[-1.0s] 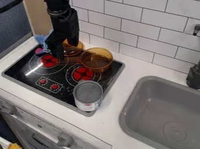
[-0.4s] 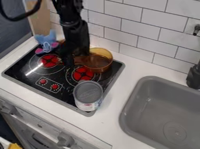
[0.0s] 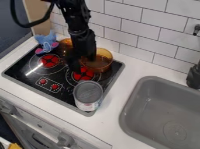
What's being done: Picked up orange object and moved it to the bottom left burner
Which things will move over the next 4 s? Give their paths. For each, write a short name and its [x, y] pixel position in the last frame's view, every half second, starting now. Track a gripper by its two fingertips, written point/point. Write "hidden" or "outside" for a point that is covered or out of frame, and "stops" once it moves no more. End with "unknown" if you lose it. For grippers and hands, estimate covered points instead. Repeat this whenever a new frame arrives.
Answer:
orange transparent saucepan: [93, 60] [95, 60] [96, 61] [84, 60] [63, 58] [38, 62] [28, 63] stops
black robot gripper: [78, 73]/[92, 61] [83, 73]/[93, 64] [88, 73]/[93, 67] [77, 72]/[80, 68] [55, 71]/[59, 67] [27, 77]/[31, 73] [19, 79]/[23, 74] [18, 79]/[23, 74] [12, 81]/[26, 67]

